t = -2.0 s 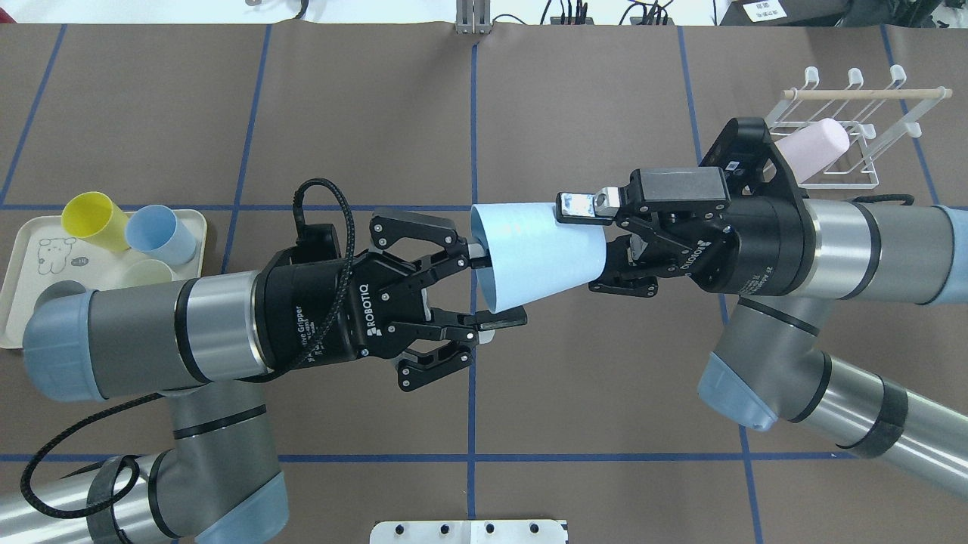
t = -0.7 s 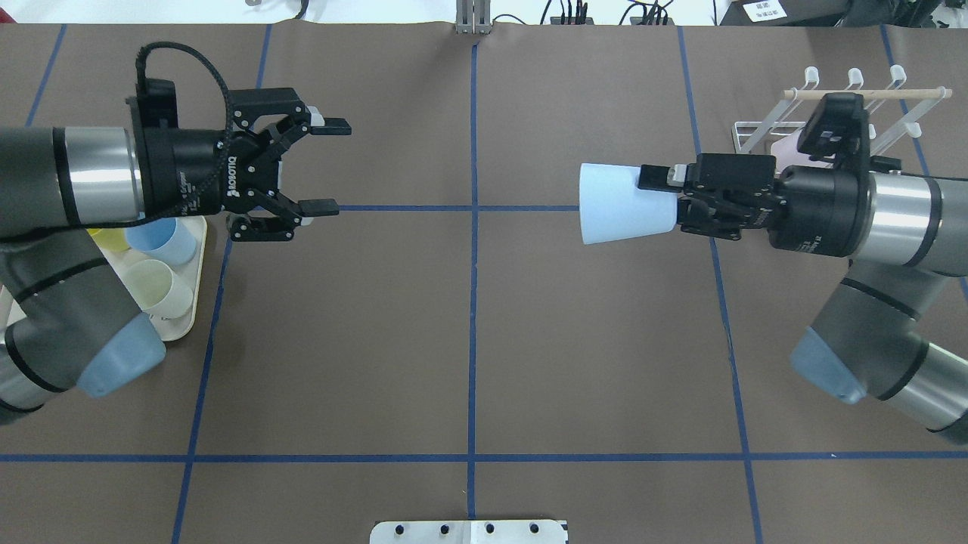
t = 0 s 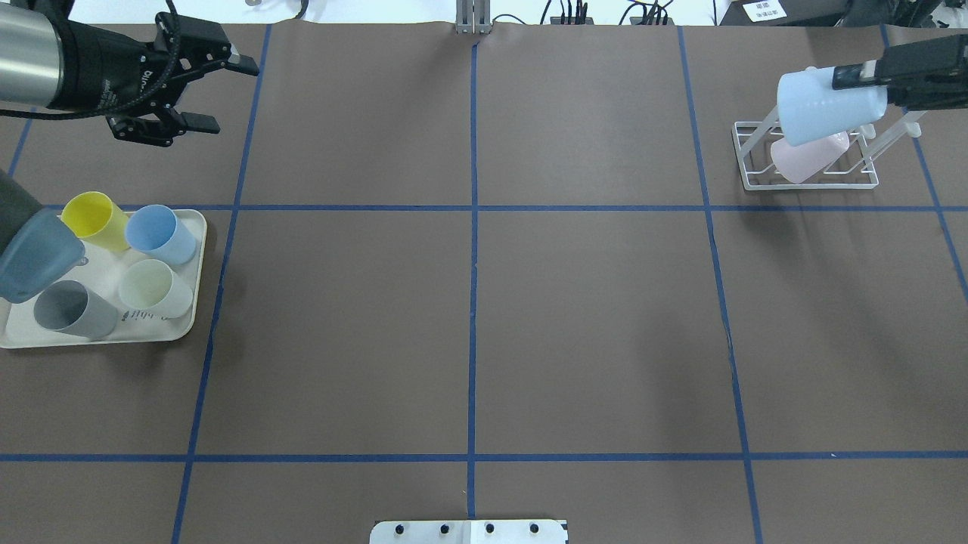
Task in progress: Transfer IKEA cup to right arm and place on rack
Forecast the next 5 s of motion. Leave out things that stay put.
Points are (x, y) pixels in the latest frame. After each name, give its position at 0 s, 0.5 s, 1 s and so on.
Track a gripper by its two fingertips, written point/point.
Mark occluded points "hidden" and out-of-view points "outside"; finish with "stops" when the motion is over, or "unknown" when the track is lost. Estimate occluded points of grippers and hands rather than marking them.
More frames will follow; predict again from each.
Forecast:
light blue cup: (830, 103) (902, 92) (926, 105) (938, 118) (922, 119) (908, 118) (896, 114) (888, 115) stops
robot's left gripper: (220, 123)/(254, 70) (155, 102)/(203, 64) (123, 101)/(175, 68) (105, 108)/(159, 79) stops
robot's right gripper: (825, 82)/(841, 98) (917, 69)/(945, 76) (954, 92)/outside (936, 94)/outside (904, 96)/(945, 89) (885, 102)/(924, 95) (869, 99)/(908, 92) (868, 102)/(906, 95) (869, 105)/(907, 98) (871, 105)/(910, 97) (863, 112)/(901, 104)

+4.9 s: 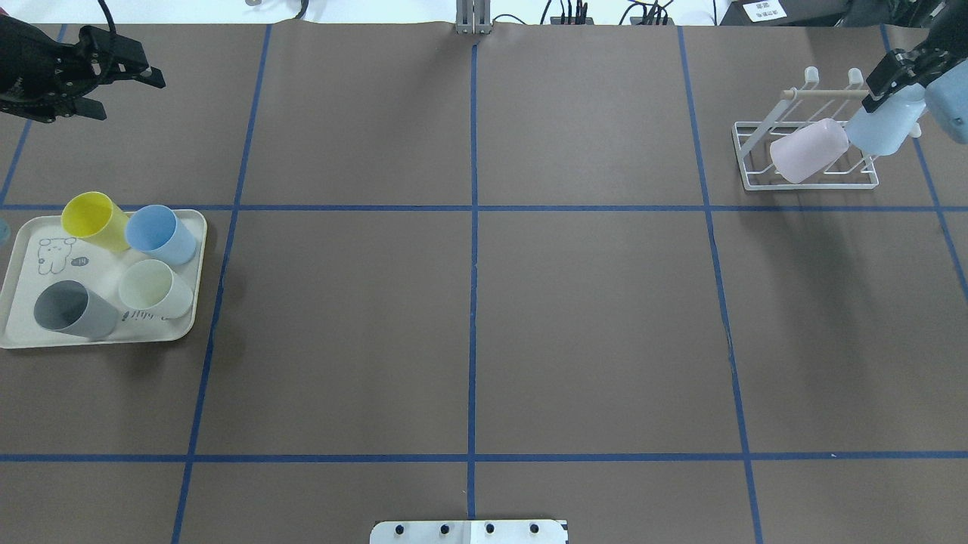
light blue cup: (886, 119) (880, 124) (867, 130) (856, 142) stops
grey cup: (76, 310) (76, 310) (76, 310) (76, 310) (76, 310) (76, 310) (76, 310) (76, 310) (76, 310) (61, 302) (36, 289)
robot's left gripper: (106, 111)/(159, 81) (106, 110)/(160, 81) (106, 110)/(160, 81) (105, 110)/(159, 81) (44, 140)/(103, 125) outside/(35, 196) outside/(51, 262) (12, 295)/(74, 294) (15, 308)/(73, 307) (50, 324)/(58, 324) (3, 293)/(6, 292)
robot's right gripper: (864, 110)/(903, 102) (856, 113)/(894, 105) (842, 113)/(883, 105) (830, 103)/(882, 93) (828, 94)/(881, 85) (844, 107)/(899, 99) (849, 116)/(905, 109) stops

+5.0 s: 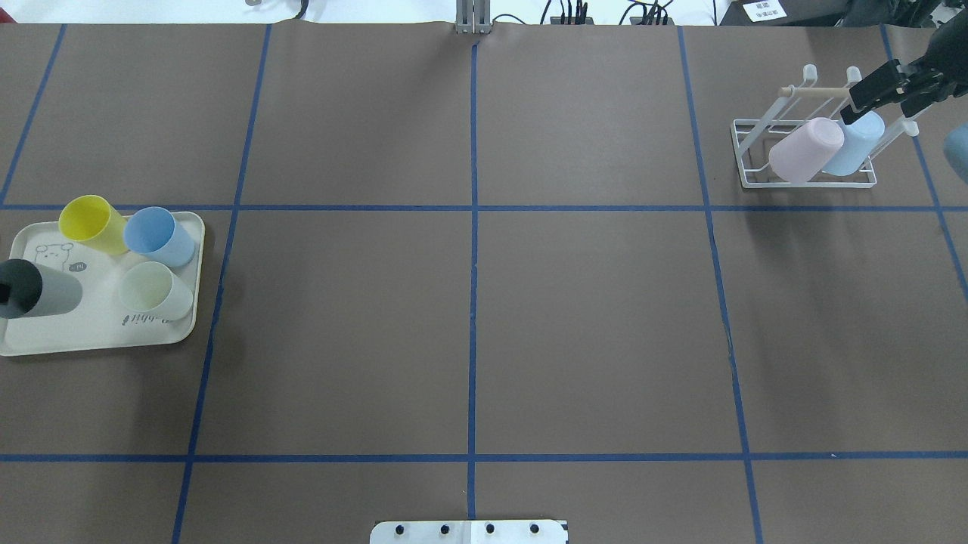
grey cup: (35, 289) (67, 240) (223, 182) (390, 200) (435, 194) (469, 186) (495, 189) (507, 208) (518, 228) (528, 244) (530, 251)
robot's left gripper: (1, 290)/(3, 290) (32, 243)/(34, 242) (199, 202)/(201, 200) (370, 223)/(372, 221) (443, 236)/(445, 233) (473, 230)/(473, 227) (474, 222)/(474, 218) (488, 260)/(488, 256) (503, 281)/(503, 277) (508, 293)/(509, 289) (511, 300)/(511, 296)
robot's right gripper: (843, 119)/(899, 112) (803, 125)/(860, 124) (722, 123)/(775, 139) (660, 123)/(698, 159) (633, 168)/(657, 201) (608, 205)/(613, 240) (600, 222)/(579, 262) (594, 218)/(563, 262) (584, 224)/(549, 270) (578, 228)/(542, 274) (576, 230)/(540, 274)

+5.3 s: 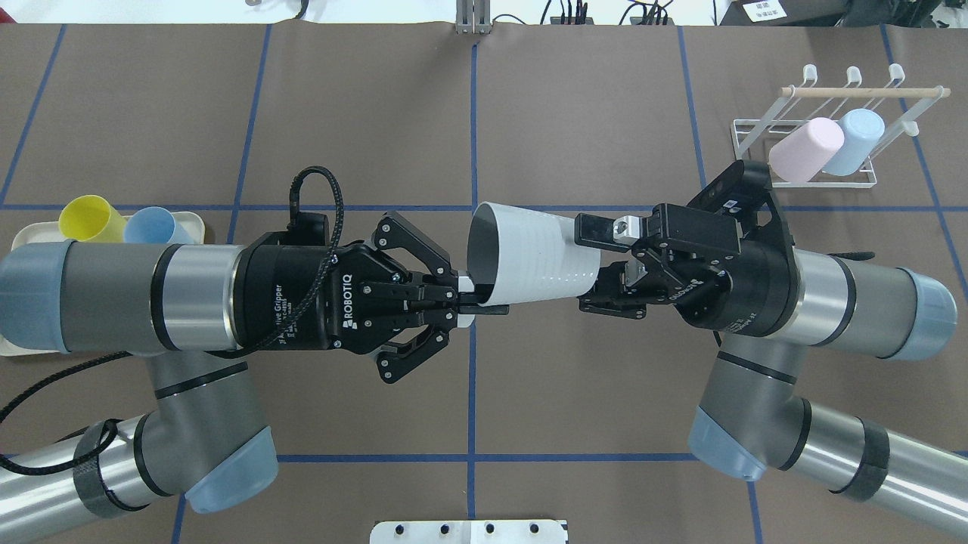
grey cup: (531, 254) (532, 257) (534, 258) (540, 240) (602, 199) (707, 148) (830, 110) (908, 103) (926, 111) (944, 119) (943, 122)
robot's left gripper: (511, 300)/(511, 297) (510, 303)/(511, 296) (499, 328)/(502, 262) (414, 284)/(410, 186) (348, 239)/(357, 162) (312, 203)/(335, 142) (249, 161)/(285, 112) (184, 135)/(230, 97) (123, 130)/(178, 103) (115, 128)/(171, 103) (114, 127)/(171, 102)
robot's right gripper: (572, 232)/(538, 273) (566, 235)/(537, 271) (567, 239)/(539, 272) (570, 227)/(545, 259) (592, 206)/(587, 225) (693, 137)/(704, 152) (837, 94)/(863, 100) (946, 94)/outside outside (966, 108)/outside (948, 108)/outside

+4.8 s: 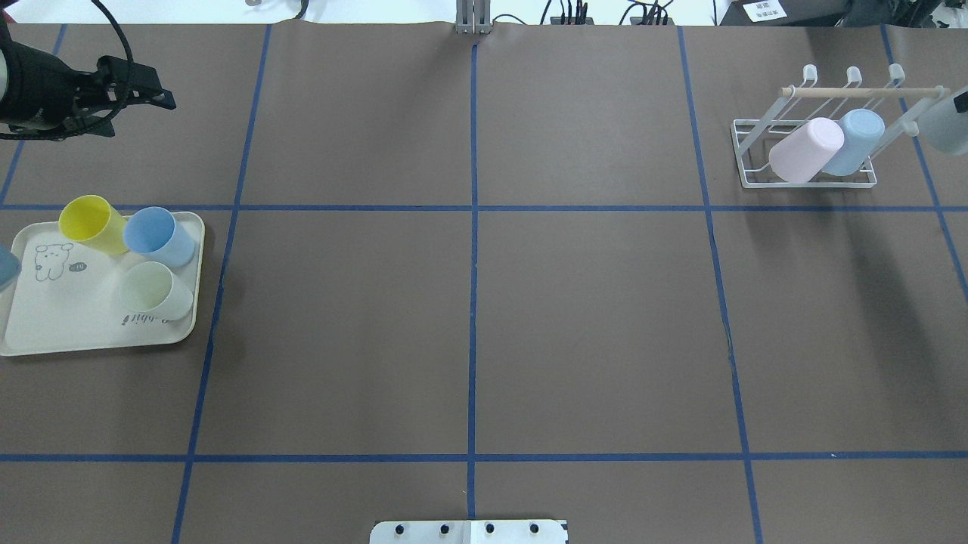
grey cup: (953, 122) (939, 119) (932, 115) (926, 118) (919, 124) (912, 125) (898, 140) (892, 147) stops
robot's left gripper: (114, 127)/(170, 102) (115, 127)/(171, 101) (114, 126)/(170, 101) (115, 127)/(171, 102) (115, 128)/(171, 103) (116, 128)/(172, 103) (111, 132)/(167, 108) (50, 171)/(113, 164) (21, 209)/(85, 204) (29, 224)/(90, 217) (40, 228)/(94, 220)
robot's right gripper: (958, 106)/outside (938, 105)/outside (927, 99)/(966, 95) (917, 105)/(956, 100) (905, 113)/(943, 108) (897, 116)/(936, 110) (888, 118)/(934, 110) (882, 113)/(936, 104) (881, 116)/(934, 110) (881, 120)/(935, 115) (879, 122)/(932, 117)

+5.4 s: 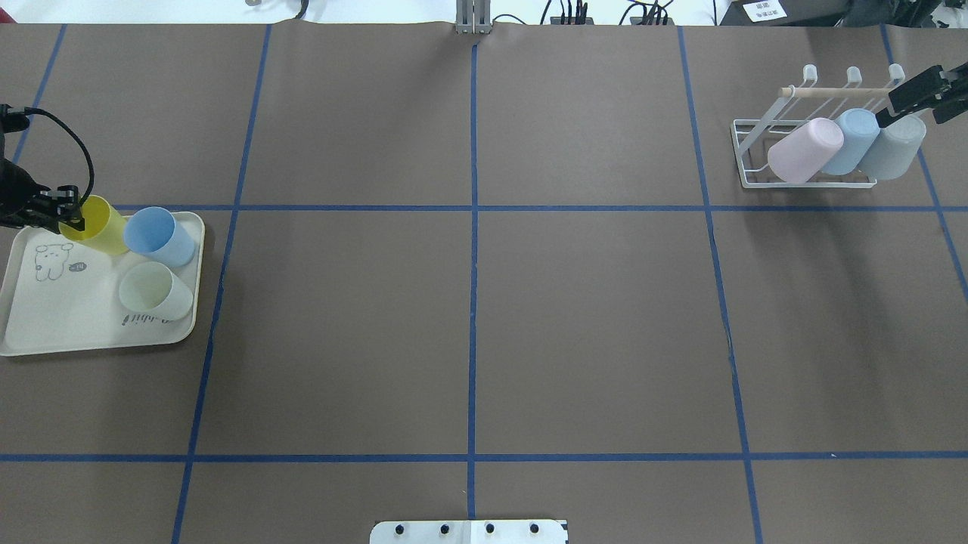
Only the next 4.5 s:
yellow cup: (94, 225) (76, 193) (59, 160) (136, 140) (245, 128) (387, 170) (475, 187) (485, 168) (495, 149) (501, 145)
robot's left gripper: (59, 229)/(89, 224) (41, 204)/(43, 204) (19, 167)/(21, 167) (61, 133)/(62, 132) (228, 152)/(229, 151) (378, 209)/(379, 207) (453, 216)/(454, 214) (463, 184)/(463, 181) (468, 182)/(468, 179) (482, 210)/(482, 207)
robot's right gripper: (878, 122)/(931, 118) (878, 122)/(931, 117) (876, 116)/(928, 111) (836, 106)/(890, 108) (741, 110)/(785, 131) (690, 118)/(720, 151) (651, 104)/(658, 157) (614, 134)/(600, 198) (585, 151)/(561, 220) (579, 162)/(552, 230)

